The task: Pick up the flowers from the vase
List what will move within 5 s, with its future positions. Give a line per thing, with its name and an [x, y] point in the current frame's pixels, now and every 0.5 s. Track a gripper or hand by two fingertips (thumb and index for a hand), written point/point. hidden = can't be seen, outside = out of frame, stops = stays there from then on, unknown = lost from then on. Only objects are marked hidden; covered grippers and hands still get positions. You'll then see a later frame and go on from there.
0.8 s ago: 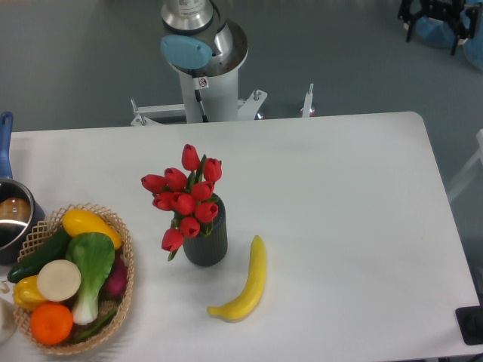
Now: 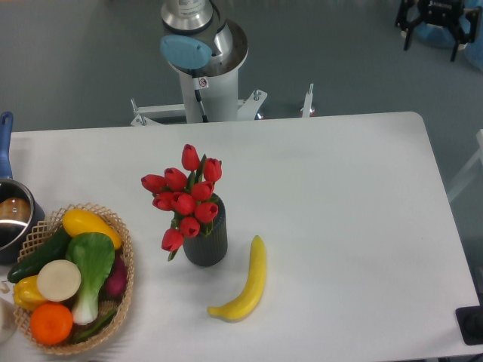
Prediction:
human hand: outside outside outside outside outside [202, 360]/[201, 337] [202, 360]/[201, 339] [206, 357]/[210, 337] stops
gripper: [451, 60]/[407, 51] [443, 76]/[396, 70] [440, 87]/[392, 85] [440, 92]/[392, 90] [435, 106]/[386, 103] [392, 149]/[345, 138] [326, 181]/[284, 161] [280, 189]/[242, 164] [245, 199]/[212, 171] [222, 216]/[192, 185] [216, 220]/[187, 187]

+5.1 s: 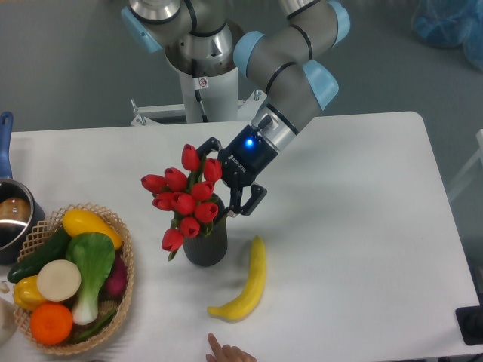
red tulip bouquet: [186, 199] [186, 199] [186, 205] [183, 202] [177, 192] [171, 181] [165, 160] [179, 143] [192, 120] [208, 97] [281, 86]
human hand: [208, 355]/[210, 335] [208, 356]/[208, 336] [211, 352]/[214, 336] [213, 351]/[217, 335] [214, 350]/[217, 333] [214, 351]/[216, 333] [205, 359]/[207, 347] [204, 359]/[208, 350] outside outside outside
gripper: [215, 221]/[186, 188] [209, 227]/[180, 192] [201, 230]/[179, 203] [199, 228]/[183, 208] [196, 222]/[181, 204] [183, 203]/[168, 185] [174, 185]/[158, 166] [192, 176]/[174, 158] [203, 150]/[183, 133] [203, 125]/[181, 106] [289, 117]/[262, 101]

